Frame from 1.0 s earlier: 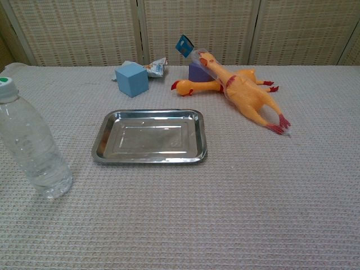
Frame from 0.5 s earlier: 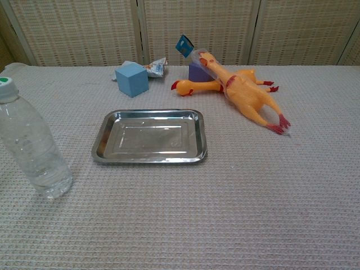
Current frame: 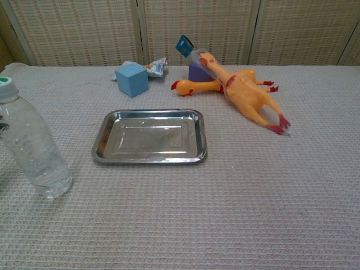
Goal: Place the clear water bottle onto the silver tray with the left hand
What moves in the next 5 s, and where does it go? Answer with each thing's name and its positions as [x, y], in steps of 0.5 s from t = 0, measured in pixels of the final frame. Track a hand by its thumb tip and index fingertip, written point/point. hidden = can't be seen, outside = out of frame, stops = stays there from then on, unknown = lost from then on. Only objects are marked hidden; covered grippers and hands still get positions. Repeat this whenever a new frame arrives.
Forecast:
clear water bottle: [31, 143] [31, 143] [32, 143] [36, 143] [22, 127] [29, 59] [30, 73] [38, 84] [17, 110] [21, 100] [39, 82]
left robot hand: outside [18, 170]/[31, 116] [39, 162]/[48, 116] [47, 163]/[60, 132] [34, 146]/[44, 119] [30, 61]/[43, 33] [37, 87]/[51, 58] [49, 101]/[64, 72] [25, 127]/[36, 99] [22, 107]/[36, 79] [50, 100]/[60, 74]

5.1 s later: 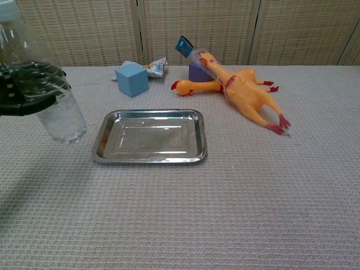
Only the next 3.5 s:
clear water bottle: [42, 78] [123, 91] [140, 94] [144, 101] [145, 103] [145, 104] [142, 107] [139, 107]
left robot hand: [56, 98]/[65, 74] [134, 112]/[140, 86] [149, 111]/[153, 87] [152, 118]/[156, 90] [151, 120]/[153, 81] [149, 121]/[150, 79] [143, 127]/[150, 82] [119, 130]/[131, 82]

